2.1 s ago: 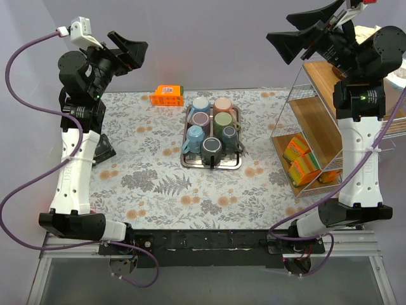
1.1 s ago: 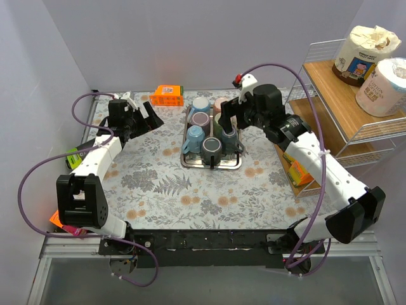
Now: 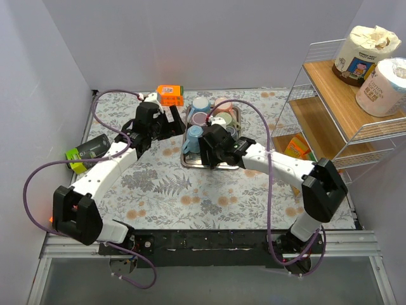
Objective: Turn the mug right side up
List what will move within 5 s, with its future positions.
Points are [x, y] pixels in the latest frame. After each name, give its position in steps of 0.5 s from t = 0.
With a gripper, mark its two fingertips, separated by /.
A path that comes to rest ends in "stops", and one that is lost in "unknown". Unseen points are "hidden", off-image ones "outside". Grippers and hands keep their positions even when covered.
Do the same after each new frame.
dark gray mug with wavy lines: [211, 151] [211, 151] [211, 151] [211, 151] [206, 131] [206, 103] [201, 81] [198, 85] [198, 86] [191, 83] [173, 78]
robot's left gripper: [164, 132]/[185, 126] [155, 124]/[177, 117] [155, 124]/[176, 117] [159, 120]/[179, 115] [165, 118]/[185, 115] [184, 114]/[197, 114] [199, 105]/[204, 105] [202, 108]/[201, 105] [202, 108]/[202, 107] [202, 106]/[203, 105] [177, 93]/[179, 91]
robot's right gripper: [204, 158]/[221, 155] [209, 158]/[217, 157] [213, 158]/[213, 158] [213, 159]/[214, 159] [210, 140]/[211, 140] [215, 111]/[216, 111] [206, 95]/[207, 96] [204, 101]/[204, 101] [204, 102]/[204, 102] [204, 103]/[206, 105] [201, 108]/[207, 112]

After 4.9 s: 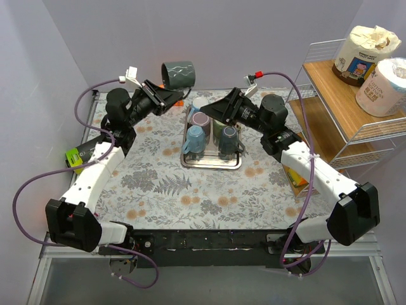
dark gray mug with wavy lines: [178, 75] [140, 95] [126, 122] [123, 126] stops
robot's left gripper: [181, 94]/[182, 92] [142, 111]/[145, 109] [127, 132]/[130, 130] [125, 136]/[128, 134] [124, 137]/[130, 134] [119, 130]/[138, 118] [129, 120]/[147, 108] [139, 123]/[155, 113] stops
robot's right gripper: [201, 108]/[206, 112] [203, 113]/[212, 117] [204, 118]/[213, 122] [203, 120]/[212, 124] [204, 120]/[213, 124] [206, 128]/[218, 131] [199, 140]/[213, 137] [229, 150]/[239, 142] [233, 150]/[242, 142] [234, 148]/[238, 144] [237, 147]/[238, 146]

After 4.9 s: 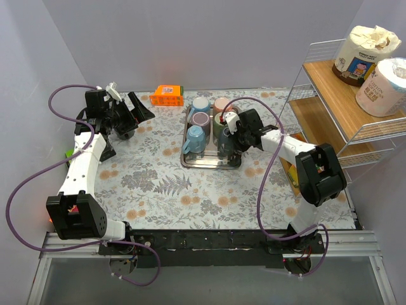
slate blue mug: [228, 141] [224, 140] [213, 127] [207, 97] [201, 90] [201, 92] [201, 93] [204, 94] [197, 89] [173, 91] hidden
robot's left gripper: [138, 126]/[154, 115] [143, 124]/[158, 114] [172, 128]/[180, 125] [192, 132]/[197, 128] [203, 119]/[205, 114] [203, 116]/[203, 113] [203, 114]/[203, 113] [203, 113]/[204, 111] [197, 107]/[199, 106] [174, 106]/[177, 104] [154, 127]/[157, 126]
robot's right gripper: [236, 146]/[237, 146] [232, 149]/[233, 148] [220, 137]/[221, 137] [209, 110]/[210, 110] [199, 109]/[200, 109] [200, 110]/[200, 111] [200, 108]/[201, 108] [201, 107]/[203, 109] [198, 112]/[201, 114] [200, 120]/[203, 122] [202, 125]/[207, 126]

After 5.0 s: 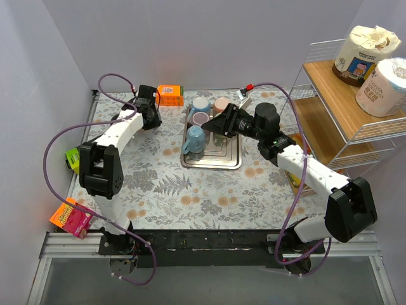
robot's left gripper: [152, 127]/[156, 126] [146, 130]/[149, 129] [142, 127]/[153, 124] [143, 122]/[164, 116] [173, 132]/[190, 135] [180, 139]/[197, 143] [167, 127]/[187, 127] [144, 116]/[166, 109] [140, 119]/[162, 111] [136, 119]/[159, 111] [134, 118]/[158, 111]
robot's right gripper: [202, 125]/[207, 126] [202, 126]/[207, 127] [202, 126]/[208, 128] [203, 131]/[211, 134] [207, 130]/[216, 133] [221, 127]/[231, 129] [202, 137]/[214, 138] [189, 135]/[204, 142] [181, 143]/[195, 150] [183, 139]/[194, 146] [188, 142]/[198, 148]

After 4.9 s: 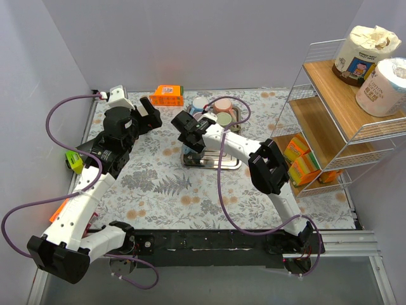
light blue faceted mug: [194, 141] [201, 143] [204, 144] [206, 144] [206, 136] [209, 108] [210, 85] [210, 81] [210, 85] [213, 86] [201, 78]
robot's left gripper: [135, 118]/[158, 111] [134, 119]/[158, 111] [136, 119]/[159, 111] [136, 119]/[159, 111] [154, 124]/[175, 120] [184, 122]/[197, 121] [201, 117]/[205, 109] [208, 106]/[207, 102] [210, 104]/[210, 103] [211, 105]/[211, 104] [201, 82]/[203, 81]
robot's right gripper: [187, 141]/[197, 147] [197, 148]/[205, 152] [200, 144]/[209, 147] [205, 146]/[206, 147] [202, 142]/[203, 142] [210, 117]/[211, 117] [211, 96]/[212, 97] [211, 93]/[212, 94] [211, 98]/[211, 99] [212, 101]/[213, 101] [211, 108]/[214, 110]

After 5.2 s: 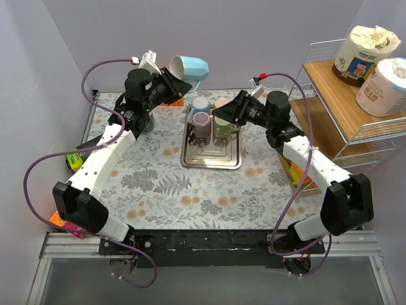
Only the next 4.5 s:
light blue faceted mug: [189, 70] [168, 103] hidden hidden [170, 114] [170, 114] [170, 114] hidden [170, 114] [170, 114]
robot's left gripper: [188, 86]/[190, 85] [165, 115]/[169, 114] [167, 129]/[171, 129] [168, 122]/[172, 122] [163, 120]/[177, 120] [164, 117]/[184, 114] [186, 121]/[201, 122] [186, 126]/[201, 128] [190, 127]/[201, 129] [195, 128]/[199, 129]
robot's right gripper: [213, 111]/[217, 114] [216, 117]/[221, 120] [218, 117]/[224, 119] [218, 119]/[224, 121] [218, 119]/[224, 121] [218, 119]/[223, 122] [217, 120]/[223, 123] [217, 123]/[222, 126] stops

